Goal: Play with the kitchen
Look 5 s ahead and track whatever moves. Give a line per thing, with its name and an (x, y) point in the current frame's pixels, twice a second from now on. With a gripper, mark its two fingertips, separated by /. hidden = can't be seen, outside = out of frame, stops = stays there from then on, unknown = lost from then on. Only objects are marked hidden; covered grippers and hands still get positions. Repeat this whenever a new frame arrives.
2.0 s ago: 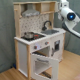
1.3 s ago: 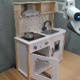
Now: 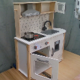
gripper: outside/(76, 9) outside/(79, 9) outside outside outside outside outside outside outside (79, 6)/(79, 6) (77, 6)/(77, 6)

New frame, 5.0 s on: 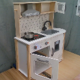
white toy microwave door: (60, 8) (60, 8) (60, 8) (58, 8) (56, 8) (54, 8) (52, 8) (50, 8) (50, 8) (49, 7) (49, 7)
gripper: (77, 6)/(77, 6) (72, 6)/(72, 6) (67, 7)/(67, 7) (62, 7)/(62, 7) (58, 7)/(58, 7) (55, 7)/(55, 7) (52, 7)/(52, 7) (49, 7)/(49, 7) (48, 7)/(48, 7) (46, 8)/(46, 8) (46, 8)/(46, 8)

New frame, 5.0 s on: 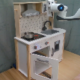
gripper: (46, 8)/(46, 8) (45, 7)/(45, 7) (46, 5)/(46, 5) (46, 3)/(46, 6) (46, 0)/(47, 8) (49, 1)/(49, 8) (51, 1)/(52, 9) (54, 3)/(54, 10) (55, 5)/(55, 13) (55, 9)/(56, 17) (58, 14)/(58, 21)

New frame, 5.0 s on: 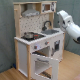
gripper: (58, 14)/(58, 21) (58, 23)/(59, 29) (57, 32)/(57, 37) (56, 38)/(56, 43) (55, 43)/(54, 49) (53, 49)/(51, 54) (50, 53)/(49, 60) (49, 57)/(47, 63) (48, 59)/(47, 66) (49, 62)/(47, 70) (50, 64)/(48, 72)

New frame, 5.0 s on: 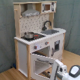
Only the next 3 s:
white toy oven door with window: (45, 68) (45, 68) (45, 68) (45, 66) (44, 65) (43, 64) (42, 63)
gripper: (50, 64)/(48, 72) (50, 63)/(49, 71) (52, 62)/(50, 70) (53, 58)/(52, 65) (53, 54)/(52, 61) (50, 52)/(50, 58) (48, 51)/(48, 57)

